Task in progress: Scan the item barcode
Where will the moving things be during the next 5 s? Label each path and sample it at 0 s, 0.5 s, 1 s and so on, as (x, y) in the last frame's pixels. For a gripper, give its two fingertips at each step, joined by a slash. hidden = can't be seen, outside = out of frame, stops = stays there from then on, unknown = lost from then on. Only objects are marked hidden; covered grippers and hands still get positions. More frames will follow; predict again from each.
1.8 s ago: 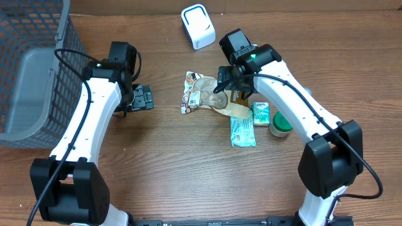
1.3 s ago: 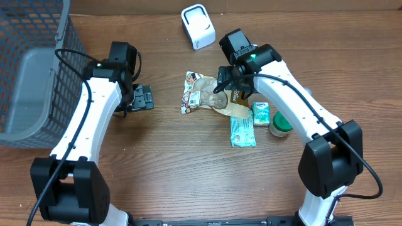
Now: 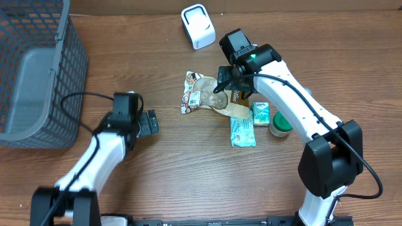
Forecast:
robot's left gripper: (123, 126)/(151, 120) (122, 145)/(151, 139) (120, 146)/(149, 141) (113, 137)/(144, 136) (102, 133)/(137, 132) stops
robot's right gripper: (227, 85)/(257, 86) (227, 85)/(257, 86) (227, 85)/(257, 86) (227, 85)/(257, 86) (227, 85)/(257, 86) (227, 85)/(257, 86) (227, 85)/(257, 86) (227, 85)/(257, 86) (227, 85)/(257, 86) (228, 82)/(258, 83) (260, 55)/(299, 61)

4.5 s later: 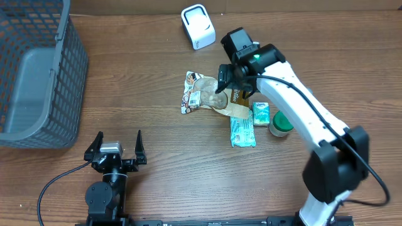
robot's right gripper: (228, 82)/(258, 83) (260, 55)/(299, 61) (299, 116)/(337, 120) (304, 148)/(338, 150) (298, 153)/(329, 152) (313, 140)/(356, 131) (300, 130)/(346, 118) (286, 127)/(325, 116) (277, 131)/(310, 123) stops

